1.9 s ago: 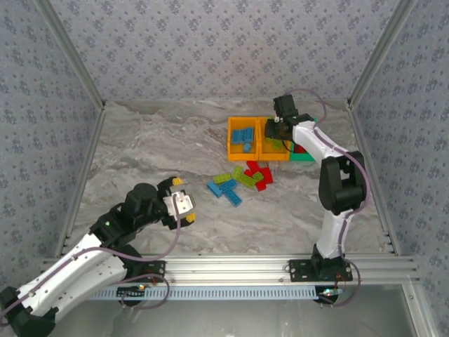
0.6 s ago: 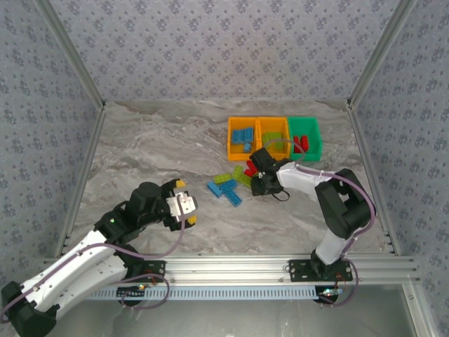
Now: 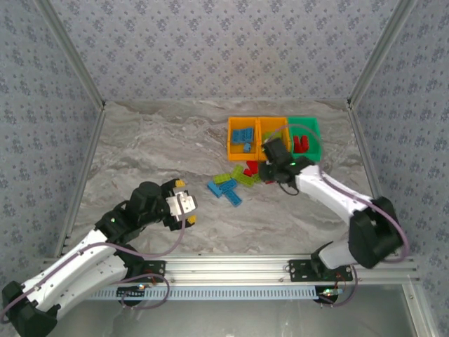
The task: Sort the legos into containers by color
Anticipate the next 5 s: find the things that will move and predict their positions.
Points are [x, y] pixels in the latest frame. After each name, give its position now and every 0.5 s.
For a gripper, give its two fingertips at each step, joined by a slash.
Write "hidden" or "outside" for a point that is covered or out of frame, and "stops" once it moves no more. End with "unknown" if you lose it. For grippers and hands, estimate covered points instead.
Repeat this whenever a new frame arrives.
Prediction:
narrow blue lego brick: [214, 189] [214, 189] [214, 189] [214, 189] [214, 189] [214, 189] hidden hidden [239, 133] stops
robot's left gripper: [184, 187]/[194, 214] [183, 186]/[193, 212] [182, 185]/[193, 211] [177, 168]/[199, 168] [202, 193]/[219, 184] [207, 192]/[215, 188] [209, 192]/[214, 191] [246, 127]/[250, 126] [238, 133]/[248, 134] [193, 158]/[205, 166] [183, 188]/[194, 214]
robot's right gripper: [264, 171]/[271, 170] [304, 126]/[310, 128] [302, 126]/[314, 130] [272, 164]/[289, 167] [264, 180]/[286, 185] [265, 184]/[287, 188] [262, 193]/[285, 196] [268, 189]/[292, 193] [270, 192]/[294, 198] [235, 199]/[255, 194] [231, 200]/[239, 196]

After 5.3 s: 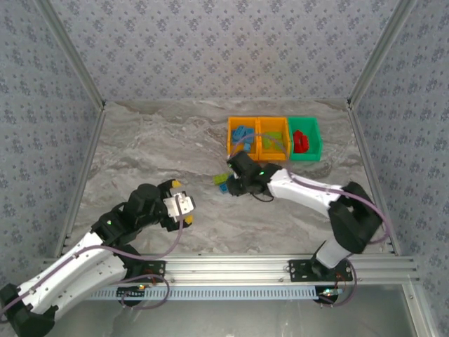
green lego brick: [222, 178] [222, 178] [222, 178] [218, 179] [210, 180] [203, 182] hidden hidden hidden [270, 147] [270, 147]
robot's left gripper: [181, 187]/[191, 214] [180, 188]/[189, 215] [193, 173]/[203, 193] [221, 161]/[230, 171] [219, 173]/[227, 178] [203, 175]/[217, 182] [201, 180]/[207, 184] [258, 145]/[263, 149] [273, 128]/[281, 135] [261, 135]/[270, 144] [203, 167]/[216, 185]
robot's right gripper: [232, 186]/[239, 183] [237, 127]/[246, 126] [243, 134]/[259, 133] [262, 168]/[284, 167] [273, 178]/[296, 178] [279, 185]/[302, 187] [278, 184]/[301, 187] [275, 182]/[298, 185] [280, 185]/[303, 189] [275, 191]/[301, 193] [265, 192]/[281, 191]

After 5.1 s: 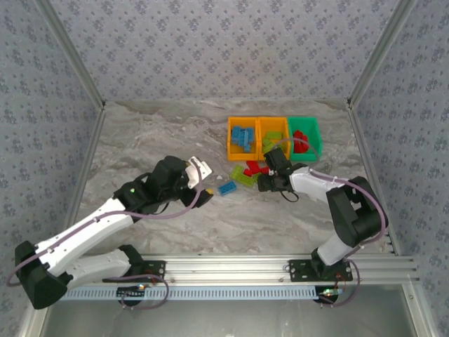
red lego brick: [267, 175] hidden hidden hidden [306, 136] [306, 136] [306, 136] hidden hidden [306, 136] [306, 136]
small green lego brick: [257, 178] [258, 173] [258, 173] [258, 173] [258, 173] hidden hidden hidden [279, 138] stops
robot's left gripper: [195, 171]/[210, 190] [193, 171]/[210, 191] [203, 172]/[218, 195] [200, 172]/[219, 190] [200, 172]/[220, 188] [201, 173]/[221, 189] [200, 173]/[220, 189] [200, 177]/[221, 191] [207, 181]/[224, 191] [218, 183]/[233, 193] [226, 186]/[231, 190]
robot's right gripper: [263, 184]/[277, 183] [265, 178]/[273, 177] [296, 150]/[303, 152] [299, 133]/[312, 138] [265, 160]/[281, 160] [254, 173]/[267, 171] [262, 171]/[269, 170] [278, 119]/[286, 120] [274, 126]/[290, 129] [262, 190]/[279, 189] [266, 195]/[283, 196]

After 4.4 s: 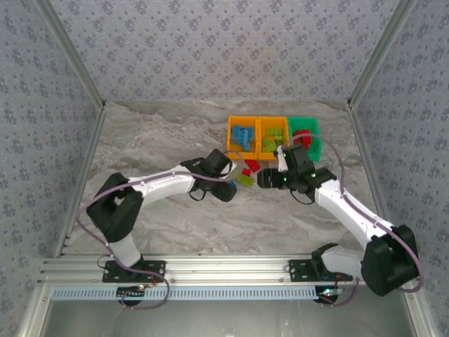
blue lego brick: [227, 188] hidden hidden hidden [236, 145] [236, 145] [236, 145] [236, 145] [236, 145] [236, 145] hidden
robot's left gripper: [215, 182]/[230, 193] [226, 187]/[231, 190] [236, 145]/[242, 148] [234, 129]/[244, 135] [221, 137]/[231, 147] [197, 171]/[205, 199] [194, 175]/[200, 202] [192, 173]/[200, 200] [192, 171]/[200, 198] [192, 171]/[200, 198] [202, 183]/[207, 211]
robot's right gripper: [260, 178]/[277, 178] [267, 193]/[285, 193] [268, 196]/[284, 197] [270, 196]/[287, 198] [254, 190]/[273, 189] [241, 187]/[255, 180] [242, 188]/[248, 185] [267, 131]/[274, 131] [263, 126]/[275, 127] [225, 159]/[241, 166] [229, 169]/[246, 176]

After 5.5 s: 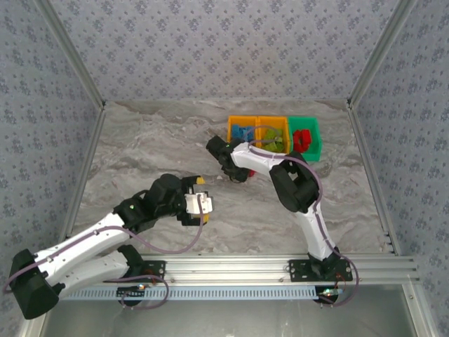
small red lego brick: [250, 173] hidden [259, 178] [259, 178] hidden hidden hidden [299, 138] stops
robot's left gripper: [204, 184]/[208, 213] [207, 186]/[210, 215] [208, 186]/[211, 214] [207, 185]/[211, 214] [210, 189]/[213, 217] stops
robot's right gripper: [236, 172]/[244, 176] [246, 181]/[253, 183] [265, 132]/[273, 133] [263, 136]/[277, 137] [248, 179]/[263, 176] [256, 177]/[264, 177] [283, 148]/[291, 149] [297, 123]/[309, 128] [265, 145]/[280, 146] [248, 171]/[262, 167] [249, 169]/[256, 167]

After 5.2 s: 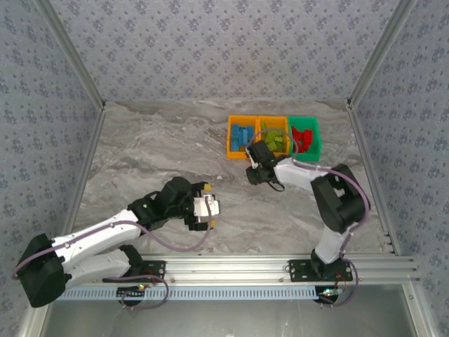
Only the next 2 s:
robot's left gripper: [211, 192]/[214, 219] [211, 192]/[214, 219] [192, 162]/[210, 183] [120, 170]/[147, 170] [129, 170]/[153, 168]
robot's right gripper: [253, 175]/[259, 173] [295, 131]/[302, 132] [299, 130]/[315, 135] [304, 171]/[329, 176] [304, 162]/[329, 166]

